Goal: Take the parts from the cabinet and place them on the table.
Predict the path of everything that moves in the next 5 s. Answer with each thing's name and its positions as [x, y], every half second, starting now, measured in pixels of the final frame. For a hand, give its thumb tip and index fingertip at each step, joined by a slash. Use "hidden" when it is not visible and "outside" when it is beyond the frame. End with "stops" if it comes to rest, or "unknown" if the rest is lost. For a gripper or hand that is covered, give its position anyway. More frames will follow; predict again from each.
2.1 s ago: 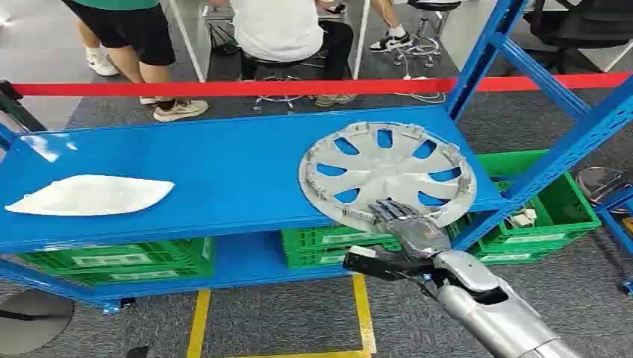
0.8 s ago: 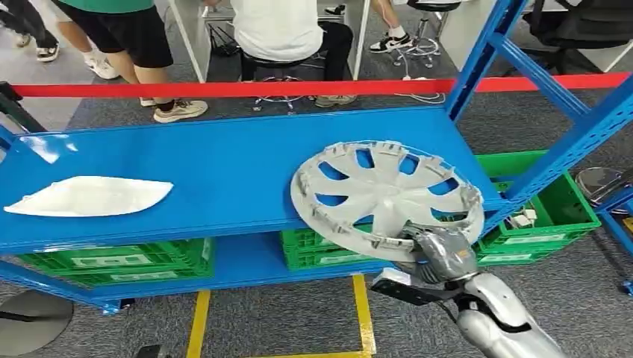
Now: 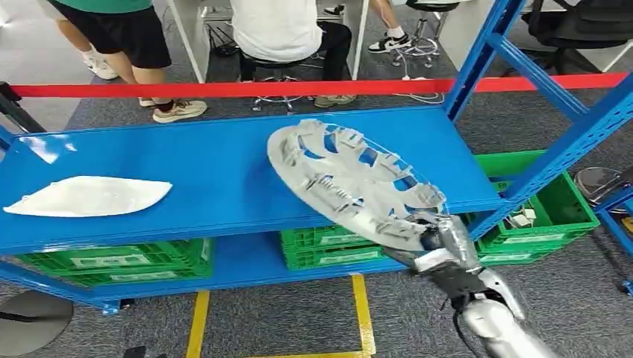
silver wheel cover: [357, 185] [377, 166] [418, 151] [417, 153] [414, 155] [411, 156] [412, 156] [405, 157] [402, 162] stops
right robot hand: [386, 248]/[407, 219] [448, 226]/[475, 201] [481, 218]/[509, 193] [487, 222]/[514, 195] [484, 221]/[512, 194] [481, 219]/[508, 193] [480, 216]/[508, 191] [476, 217]/[503, 192] [472, 219]/[500, 194] stops

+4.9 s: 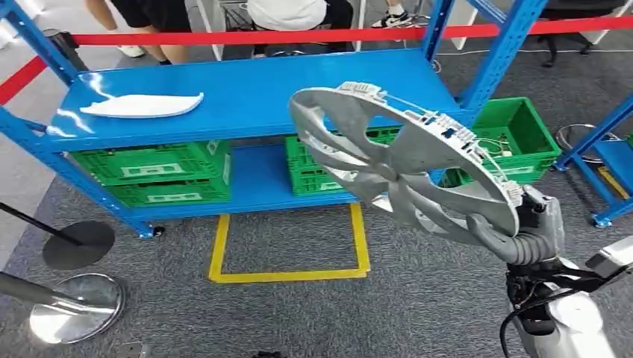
silver wheel cover: [404, 164] [398, 165] [395, 168] [393, 170] [391, 173] [391, 175] [385, 170] [377, 172] [382, 176] [387, 181] [393, 174]
right robot hand: [471, 219]/[498, 193] [468, 220]/[496, 194] [464, 222]/[492, 196] [460, 224]/[488, 198] [458, 228]/[487, 201] [460, 233]/[490, 205] [455, 225]/[484, 197] [447, 227]/[476, 199] [451, 232]/[480, 203] [456, 236]/[484, 207] [457, 226]/[485, 199]

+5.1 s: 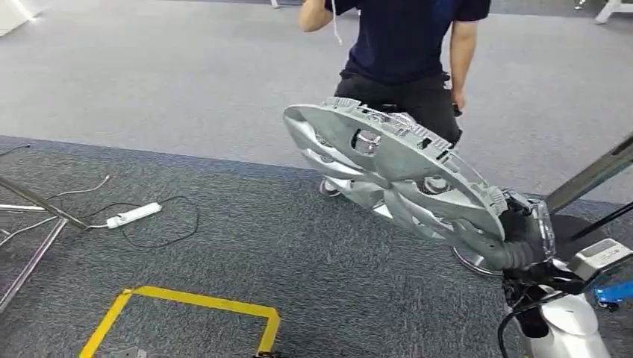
silver wheel cover: [395, 173] [393, 171] [397, 165] [393, 168] [396, 168] [394, 170] [392, 172] [394, 171] [397, 170] [426, 162] [457, 160]
right robot hand: [457, 225]/[486, 198] [459, 223]/[489, 196] [461, 216]/[490, 189] [460, 217]/[490, 191] [461, 215]/[491, 190] [460, 217]/[490, 191] [459, 219]/[488, 193] [461, 219]/[490, 193] [465, 218]/[494, 193] [476, 212]/[511, 190] [490, 211]/[530, 190]

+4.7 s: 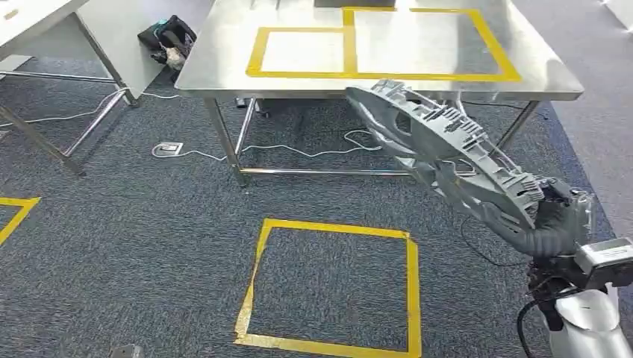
silver wheel cover: [444, 157] [465, 162] [485, 165] [485, 166] [485, 172] [488, 183] [498, 189] [511, 190] [524, 192] [533, 182] [539, 169]
right robot hand: [483, 208]/[521, 188] [494, 213]/[536, 191] [506, 215]/[544, 191] [511, 219]/[541, 190] [511, 225]/[534, 192] [506, 233]/[523, 200] [509, 234]/[520, 203] [515, 232]/[522, 205] [522, 231]/[523, 207] [530, 214]/[531, 192] [532, 202]/[532, 182]

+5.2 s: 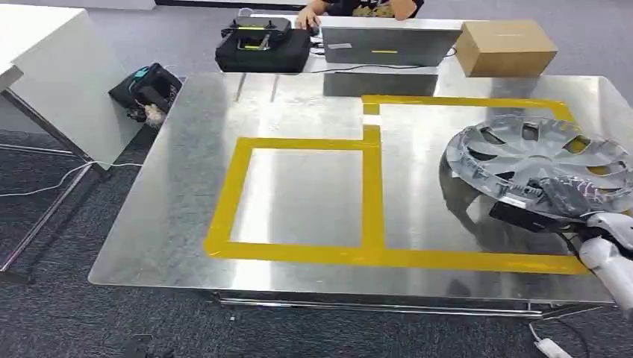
silver wheel cover: [541, 166] [458, 171] [454, 169] [463, 168] [463, 169] [469, 168] [476, 166] [479, 163] [480, 160] [470, 164] [469, 164]
right robot hand: [530, 202]/[529, 182] [465, 210]/[459, 195] [461, 207]/[456, 191] [464, 205]/[459, 189] [461, 205]/[456, 189] [464, 203]/[459, 187] [470, 202]/[464, 186] [470, 197]/[469, 174] [470, 192]/[475, 160] [462, 193]/[469, 148] [464, 198]/[527, 148]

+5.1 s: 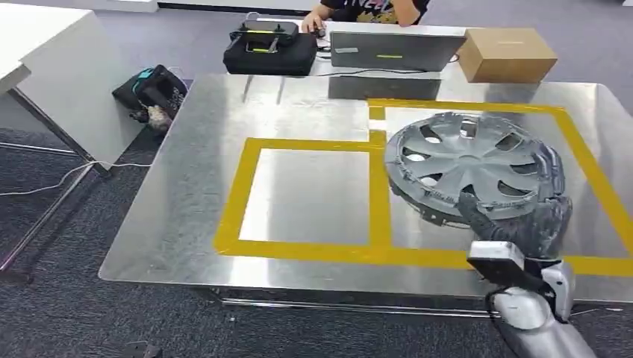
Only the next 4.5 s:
silver wheel cover: [469, 164] [461, 158] [454, 152] [451, 140] [451, 124] [456, 104] [452, 91] [469, 80] [532, 92] [523, 86]
right robot hand: [464, 199]/[539, 147] [497, 215]/[569, 153] [530, 231]/[599, 158] [547, 236]/[613, 161] [554, 234]/[615, 161] [547, 232]/[604, 162] [548, 236]/[605, 167] [539, 236]/[609, 167] [542, 237]/[605, 171] [542, 235]/[600, 169]

